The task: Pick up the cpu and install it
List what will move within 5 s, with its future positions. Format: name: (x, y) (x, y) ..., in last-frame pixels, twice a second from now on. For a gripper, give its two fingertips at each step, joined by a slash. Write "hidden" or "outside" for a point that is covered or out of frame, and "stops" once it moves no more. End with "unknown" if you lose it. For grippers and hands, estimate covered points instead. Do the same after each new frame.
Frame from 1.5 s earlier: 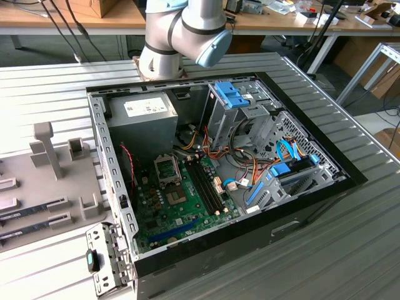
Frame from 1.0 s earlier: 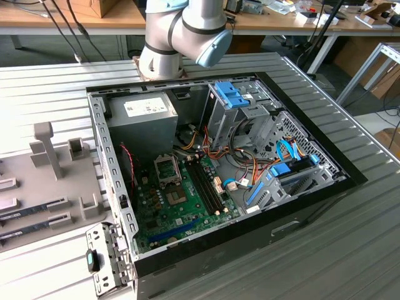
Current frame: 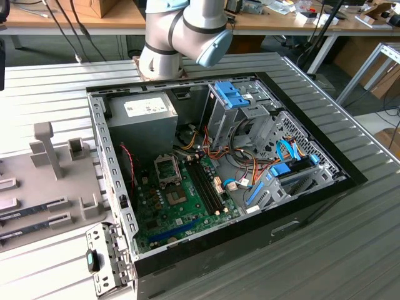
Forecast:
square silver CPU chip: hidden hidden hidden (0, 112) (1, 111) (3, 111) (7, 110) (13, 110) (19, 109) (26, 108) (33, 107)
gripper: outside outside (1, 112)/outside (6, 111)/outside (11, 111)/outside (15, 110)/outside (21, 110)/outside (27, 109)/outside (34, 108)/(3, 112) (41, 107)/(11, 112) (48, 106)/(19, 111)

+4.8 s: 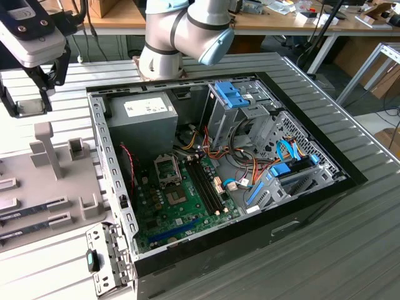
square silver CPU chip: (31, 107) (36, 107) (41, 106) (46, 106) (50, 105) (54, 105) (63, 104) (77, 102) (82, 101) (87, 101) (91, 100)
gripper: (46, 106)/(16, 111) (51, 106)/(22, 110) (57, 105)/(28, 110) (61, 105)/(32, 109) (65, 104)/(36, 108) (69, 104)/(41, 108) (73, 103)/(45, 107) (90, 101)/(63, 105) (94, 101)/(68, 105) (99, 100)/(74, 104) (103, 100)/(78, 104)

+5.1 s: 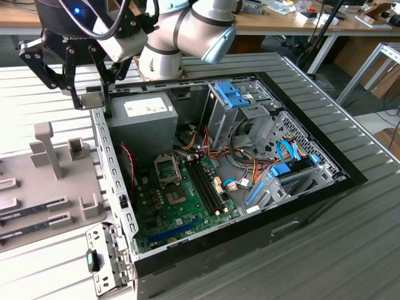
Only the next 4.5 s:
square silver CPU chip: (91, 100) (96, 99) (101, 99) (106, 98) (111, 97) (115, 97) (119, 97) (124, 96) (128, 96) (131, 96)
gripper: (104, 100)/(78, 104) (108, 99)/(82, 103) (113, 99)/(88, 103) (117, 98)/(92, 102) (122, 98)/(97, 102) (126, 98)/(102, 101) (130, 97)/(107, 101) (134, 97)/(111, 100) (139, 96)/(116, 100) (142, 96)/(119, 99)

